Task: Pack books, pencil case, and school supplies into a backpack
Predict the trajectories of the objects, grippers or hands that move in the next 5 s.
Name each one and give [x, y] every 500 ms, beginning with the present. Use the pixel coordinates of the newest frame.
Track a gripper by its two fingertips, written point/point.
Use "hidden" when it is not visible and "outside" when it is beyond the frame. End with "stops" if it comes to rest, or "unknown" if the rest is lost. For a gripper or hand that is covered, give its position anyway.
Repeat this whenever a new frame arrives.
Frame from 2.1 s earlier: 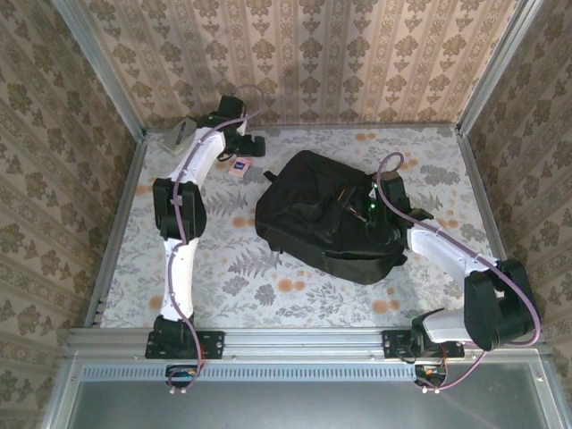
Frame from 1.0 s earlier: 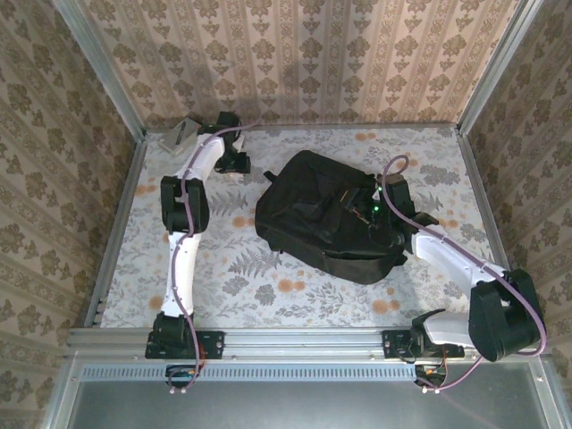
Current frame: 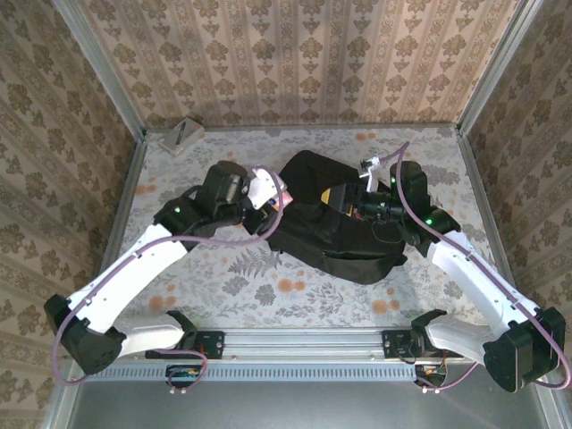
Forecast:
small pink and blue pack: [280, 198] [291, 207] [294, 211] [305, 208] [315, 205] [342, 205] [392, 210] [405, 211] [409, 212] [412, 212] [376, 215]
black backpack: [329, 217] [329, 217] [329, 217] [329, 217] [329, 217] [329, 217] [329, 217] [329, 217] [326, 216] [314, 211] [311, 212]
left gripper: [277, 204]/[274, 213] [290, 213]/[288, 223] [293, 215]/[290, 226] [293, 211]/[294, 227] [292, 207]/[299, 227] [307, 203]/[314, 223] [345, 198]/[343, 212] [355, 204]/[348, 215] [349, 204]/[341, 214] [311, 172]/[309, 182] [307, 168]/[307, 178]
right gripper: [327, 189]/[323, 201] [308, 206]/[307, 215] [300, 211]/[303, 222] [311, 205]/[311, 216] [321, 200]/[319, 211] [346, 200]/[343, 210] [394, 209]/[389, 218] [407, 212]/[401, 220] [410, 213]/[404, 222] [412, 213]/[405, 222] [378, 210]/[372, 220]

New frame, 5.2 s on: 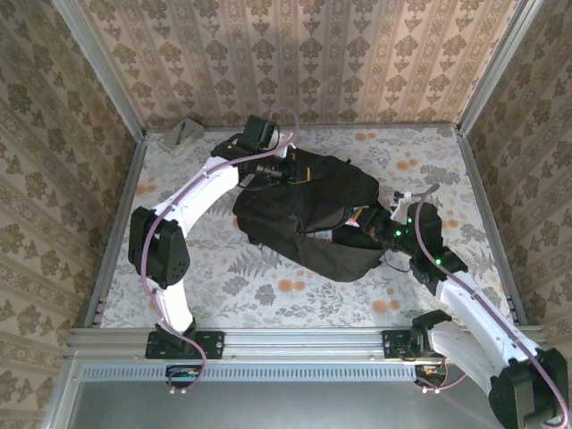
grey box with pen picture: [181, 136] [181, 136] [181, 136] [181, 136] [181, 136] [181, 136] hidden [181, 136] [181, 137] [182, 142] [186, 171]
left gripper: [309, 169]/[309, 179] [312, 167]/[313, 177] [306, 163]/[307, 173] [311, 172]/[310, 182] [320, 181]/[318, 192] [292, 155]/[291, 169] [223, 117]/[226, 130] [196, 117]/[199, 131] [190, 118]/[187, 138] [186, 123]/[178, 149] [191, 149]/[183, 180]
right gripper: [361, 209]/[356, 219] [348, 198]/[344, 208] [347, 194]/[344, 208] [370, 199]/[364, 211] [381, 201]/[374, 212] [354, 195]/[348, 208] [335, 195]/[331, 209] [322, 195]/[318, 208] [318, 198]/[314, 211] [315, 200]/[312, 212] [321, 200]/[317, 213]

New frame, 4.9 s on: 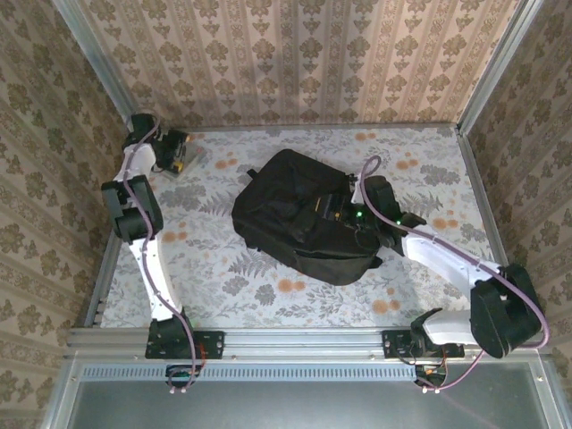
grey box with pen picture: [182, 158] [198, 222] [199, 229] [202, 231] [205, 233] [207, 233] [207, 233] [212, 217] [243, 198] [283, 207] [294, 219]
left gripper: [188, 138]/[180, 168] [206, 193]/[197, 229] [192, 182]/[163, 217] [206, 207]/[172, 232] [220, 231]/[182, 247] [227, 240]/[187, 252] [226, 239]/[190, 251] [229, 226]/[210, 238] [251, 215]/[252, 226] [276, 229]/[278, 239] [283, 239]/[286, 249]
right gripper: [319, 198]/[316, 211] [328, 207]/[324, 221] [329, 220]/[325, 233] [326, 223]/[322, 237] [322, 227]/[319, 240] [320, 228]/[318, 241] [320, 227]/[318, 240] [320, 220]/[318, 233] [321, 206]/[320, 219] [322, 206]/[321, 217] [314, 215]/[314, 226]

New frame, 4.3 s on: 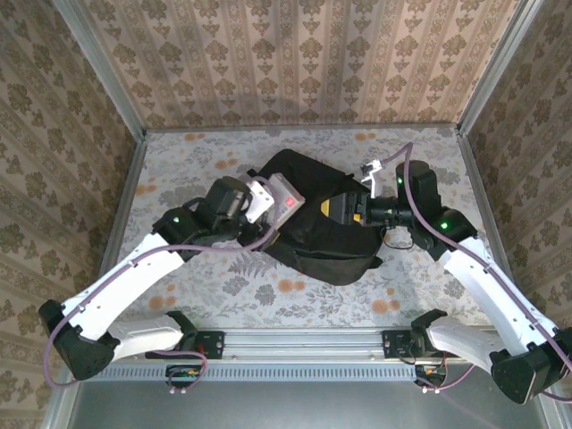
grey box with pen picture: [279, 202] [290, 214] [301, 226] [303, 229] [328, 223] [359, 215] [391, 207] [400, 201] [404, 195] [386, 203] [361, 206]
black backpack: [307, 217] [307, 217] [307, 217] [307, 217] [307, 217] [307, 217] [307, 217] [303, 217] [299, 217] [292, 216] [292, 216]
left gripper: [273, 224]/[275, 235] [280, 235]/[283, 245] [287, 245]/[290, 255] [288, 245]/[293, 260] [299, 232]/[302, 248] [314, 217]/[312, 231] [329, 202]/[323, 215] [316, 188]/[312, 201] [297, 175]/[295, 187] [288, 171]/[287, 183] [308, 177]/[306, 189]
right gripper: [324, 202]/[324, 214] [317, 211]/[317, 222] [310, 220]/[310, 231] [308, 223]/[308, 233] [334, 217]/[333, 227] [368, 209]/[364, 219] [401, 202]/[395, 212] [411, 196]/[405, 206] [416, 190]/[410, 200] [401, 195]/[395, 206] [379, 197]/[375, 208]

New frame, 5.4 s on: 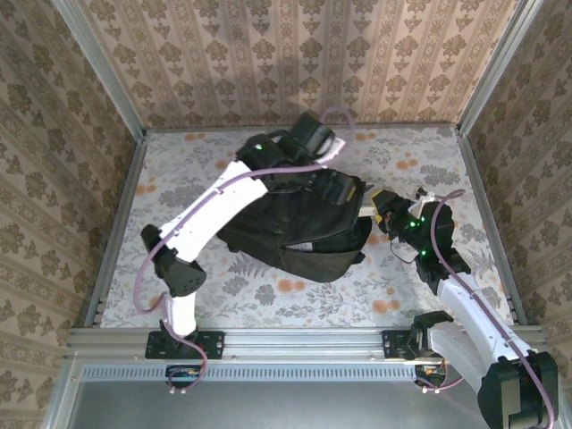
grey box with pen picture: [355, 202] [354, 202] [354, 203] [353, 203] [353, 204] [351, 207] [335, 213] [320, 207] hidden hidden [288, 191]
black backpack: [292, 216] [292, 216] [292, 216] [292, 216] [292, 216] [290, 217] [285, 220] [283, 221] [282, 219] stops
left gripper: [355, 187]/[348, 201] [359, 198]/[350, 212] [364, 210]/[353, 222] [363, 218]/[352, 228] [353, 214]/[345, 223] [320, 187]/[315, 198] [300, 171]/[298, 183] [301, 171]/[298, 183] [302, 168]/[299, 181] [299, 170]/[296, 182] [293, 176]/[291, 187]
right gripper: [376, 193]/[372, 203] [377, 194]/[372, 204] [377, 194]/[373, 204] [377, 195]/[372, 205] [376, 195]/[371, 205] [374, 199]/[369, 208] [359, 203]/[354, 211] [342, 197]/[338, 206] [319, 194]/[316, 204] [310, 198]/[306, 209] [317, 204]/[311, 216]

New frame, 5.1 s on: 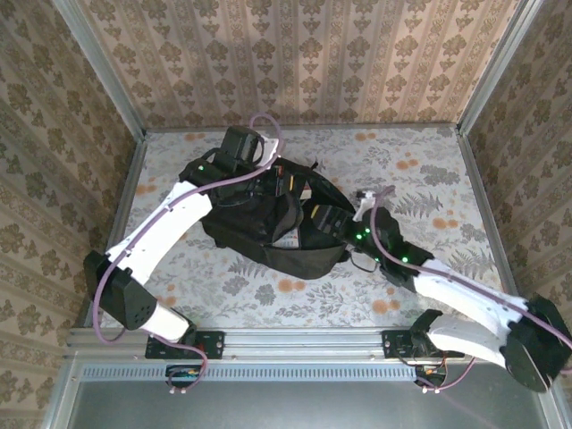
left gripper: [292, 177]/[290, 189] [302, 181]/[300, 192] [295, 176]/[294, 188] [293, 181]/[293, 192] [292, 182]/[294, 193] [290, 182]/[292, 193] [288, 182]/[290, 194] [289, 183]/[290, 195] [242, 190]/[248, 203] [236, 199]/[241, 209] [230, 208]/[235, 216]
right gripper: [318, 206]/[312, 217] [336, 227]/[334, 240] [299, 243]/[303, 255] [275, 259]/[280, 270] [267, 251]/[268, 265] [266, 248]/[266, 263] [254, 249]/[259, 260] [253, 248]/[258, 256] [259, 247]/[264, 256] [261, 249]/[265, 258] [262, 251]/[267, 260]

